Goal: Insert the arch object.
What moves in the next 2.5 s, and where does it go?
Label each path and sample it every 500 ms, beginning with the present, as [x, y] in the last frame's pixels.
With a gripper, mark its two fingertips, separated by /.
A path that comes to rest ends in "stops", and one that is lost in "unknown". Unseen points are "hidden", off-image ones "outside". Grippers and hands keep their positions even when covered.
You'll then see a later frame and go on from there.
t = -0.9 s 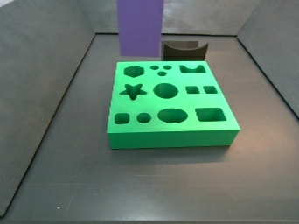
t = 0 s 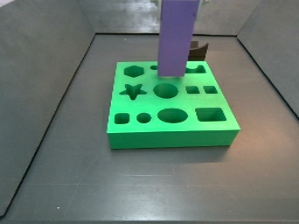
purple arch block: [177, 34] [187, 34] [196, 34] [198, 37] [195, 44] [193, 51]
robot gripper: [159, 20]/[197, 20] [171, 21]/[207, 21] [181, 21]/[216, 21] [184, 25]/[217, 24] [181, 32]/[214, 32] [179, 40]/[211, 39]

